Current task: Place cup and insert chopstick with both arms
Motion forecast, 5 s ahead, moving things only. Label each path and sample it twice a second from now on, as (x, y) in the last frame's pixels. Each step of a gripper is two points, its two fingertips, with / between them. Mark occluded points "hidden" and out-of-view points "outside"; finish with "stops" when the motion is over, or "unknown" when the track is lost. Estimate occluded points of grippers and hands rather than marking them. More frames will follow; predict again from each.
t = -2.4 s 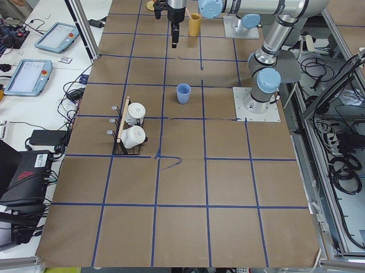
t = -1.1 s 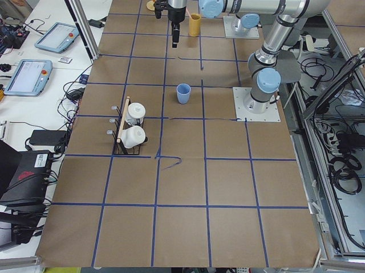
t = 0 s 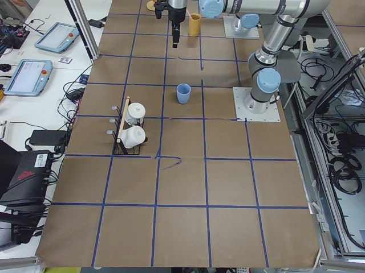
light blue cup: (183, 93) (183, 93) (183, 93) (183, 93) (183, 93) (181, 85) (178, 78) (177, 64) (177, 53) stops
left gripper: (175, 48)/(175, 45) (175, 48)/(175, 45) (176, 54)/(177, 51) (181, 73)/(181, 70) (185, 90)/(185, 86) (182, 81)/(182, 78) (179, 73)/(179, 70) (177, 58)/(177, 56) (175, 46)/(177, 44) (172, 42)/(175, 40) (171, 39)/(174, 37)

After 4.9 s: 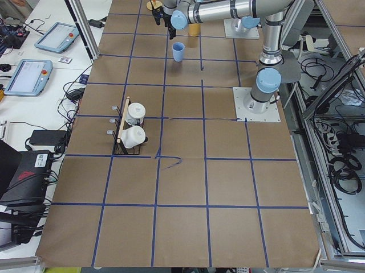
pink chopstick: hidden hidden hidden (168, 25) (174, 35) (174, 40) (174, 45) stops
right gripper: outside outside outside (167, 12)/(169, 12) (172, 22)/(174, 22) (170, 21)/(176, 22) (169, 21)/(177, 22) (168, 21)/(179, 22) outside outside outside

